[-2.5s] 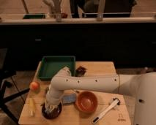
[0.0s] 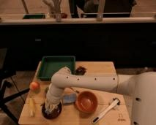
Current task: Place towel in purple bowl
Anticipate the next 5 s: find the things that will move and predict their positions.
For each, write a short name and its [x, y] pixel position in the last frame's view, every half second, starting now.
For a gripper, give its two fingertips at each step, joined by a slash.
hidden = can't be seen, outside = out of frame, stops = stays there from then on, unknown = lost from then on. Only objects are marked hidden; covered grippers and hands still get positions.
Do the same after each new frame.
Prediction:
robot's right gripper: [48, 110]/[47, 109] [49, 111]/[47, 109] [49, 111]/[47, 109] [50, 111]/[47, 109] [50, 111]/[48, 109] [50, 111]/[48, 109] [51, 111]/[49, 109] [52, 111]/[49, 108] [53, 111]/[48, 107] [53, 111]/[49, 107] [51, 108]/[50, 108]

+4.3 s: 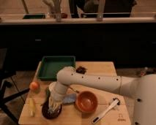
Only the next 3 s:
robot's right gripper: [53, 111]/[49, 107] [52, 109]/[50, 108] [50, 108]/[49, 107] [50, 108]/[49, 107] [53, 112]/[46, 105] [57, 115]/[43, 102] [57, 114]/[42, 101]

